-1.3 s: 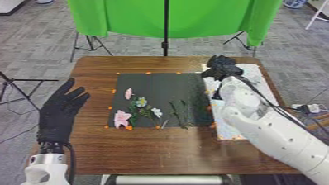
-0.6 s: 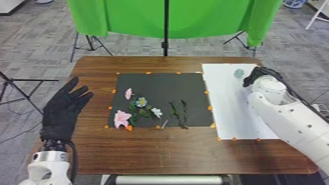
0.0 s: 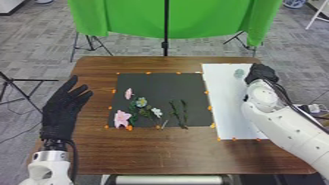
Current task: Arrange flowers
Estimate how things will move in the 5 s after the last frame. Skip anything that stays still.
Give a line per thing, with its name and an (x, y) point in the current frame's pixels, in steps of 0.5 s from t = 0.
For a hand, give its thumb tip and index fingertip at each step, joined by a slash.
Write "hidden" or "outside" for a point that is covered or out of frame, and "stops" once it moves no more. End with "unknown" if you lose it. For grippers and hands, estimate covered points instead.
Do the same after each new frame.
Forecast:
pale blue-white flower: hidden (205, 73) (186, 92) (178, 100) stops
gray-green flower: (239, 73) (239, 73) (239, 73) (239, 73) (239, 73) (239, 73) hidden (235, 75) (218, 85) (203, 95) (199, 101)
right hand: (247, 83)/(246, 79) (205, 73)/(202, 70) (187, 94)/(183, 90) (182, 102)/(174, 98) (194, 82)/(201, 67) (236, 71)/(240, 66) (238, 80)/(237, 74) (237, 80)/(234, 76) (220, 87)/(216, 83) (204, 94)/(202, 88) (196, 95)/(198, 86)

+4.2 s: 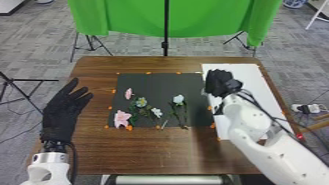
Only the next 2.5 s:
gray-green flower: (206, 91) (202, 97) (197, 104) (194, 108) stops
left hand: (87, 98)/(77, 78) (88, 99)/(78, 79) (89, 100)/(79, 80) (90, 101)/(79, 82) (91, 103)/(78, 84) (91, 105)/(78, 85)
right hand: (209, 93)/(205, 89) (201, 94)/(201, 87) (192, 95)/(196, 85) (192, 96)/(199, 81) (205, 97)/(213, 75) (213, 98)/(221, 72)

